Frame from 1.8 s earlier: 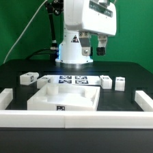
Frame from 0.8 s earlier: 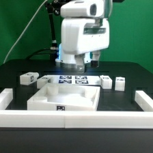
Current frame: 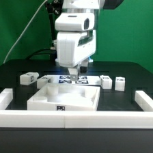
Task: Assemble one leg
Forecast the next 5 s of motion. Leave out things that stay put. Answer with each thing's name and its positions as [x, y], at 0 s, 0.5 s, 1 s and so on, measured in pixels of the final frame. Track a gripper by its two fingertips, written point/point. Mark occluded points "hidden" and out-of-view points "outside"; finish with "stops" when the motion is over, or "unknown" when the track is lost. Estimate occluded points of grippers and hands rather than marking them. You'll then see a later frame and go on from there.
white square tabletop: [66, 98] [66, 98] [66, 98] [66, 98] [64, 99] [64, 99] [66, 99] [78, 100] [94, 101] [109, 101] [113, 101]
gripper: [74, 80]/[82, 74] [72, 84]/[77, 77] [75, 89]/[79, 82] [75, 97]/[79, 89] [76, 95]/[78, 91] [77, 93]/[77, 93] [75, 93]/[75, 93] [76, 94]/[76, 93] [84, 94]/[84, 93] [104, 95]/[103, 94] [112, 95]/[112, 95]

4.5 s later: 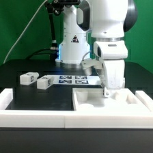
white square tabletop: [109, 101] [113, 101] [115, 101] stops
gripper: [104, 95]/[103, 94] [112, 95]/[112, 95] [113, 96]/[111, 94] [114, 99]/[110, 91] [114, 97]/[111, 90] [111, 82]/[111, 77] [105, 81]/[115, 77] [102, 78]/[122, 76] [104, 77]/[125, 77] [109, 78]/[129, 77] [111, 76]/[131, 75]

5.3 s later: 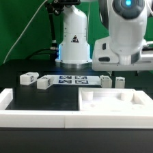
white table leg: [120, 83] [120, 83] [120, 83] [120, 83] [120, 83] [122, 83] [122, 83] [122, 83] [123, 83] [124, 78] [125, 67]
white table leg: [106, 82] [106, 82] [106, 82] [106, 82] [106, 82] [103, 82] stops
gripper: [114, 76]/[134, 76] [115, 78]/[135, 78] [115, 78]/[135, 78] [118, 78]/[138, 78] [118, 78]/[138, 78] [112, 79]/[131, 79] [112, 80]/[132, 79] [114, 82]/[134, 82] [119, 82]/[128, 82] [119, 82]/[128, 81] [120, 59]/[130, 58]

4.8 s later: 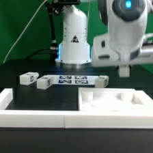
white table leg: [124, 71] [126, 61] [117, 55] [113, 51] [116, 64] [121, 69] [126, 71] [135, 71] [141, 72] [144, 76] [144, 81]
gripper: [119, 70]/[128, 69] [121, 61]/[130, 60] [113, 61]/[123, 60] [107, 53]/[117, 53] [110, 69]/[120, 68] [116, 72]/[126, 72] [117, 73]/[127, 72] [131, 72]/[142, 71] [131, 73]/[142, 73] [136, 78]/[147, 77] [134, 89]/[145, 88]

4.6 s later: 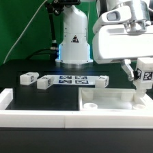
white table leg: [144, 76] [143, 82] [142, 88] [141, 91] stops
gripper: [136, 81]/[147, 80] [134, 90]/[145, 89] [133, 96]/[144, 95] [133, 96]/[144, 96] [127, 98]/[150, 96] [128, 88]/outside [130, 84]/outside [133, 83]/outside [130, 86]/outside [134, 85]/[151, 83] [135, 85]/[148, 84]

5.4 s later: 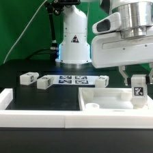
white table leg: [139, 92] [141, 92] [142, 93] [142, 93] [142, 93] [142, 93] [142, 93] [141, 93] [140, 93] [144, 94] [144, 94]
gripper: [133, 85]/[146, 84] [135, 84]/[145, 85] [131, 84]/[151, 85] [132, 86]/outside [132, 88]/outside [136, 88]/outside [138, 88]/[151, 88] [133, 89]/[146, 89] [132, 88]/[139, 89] [130, 87]/[140, 90] [126, 86]/[152, 88]

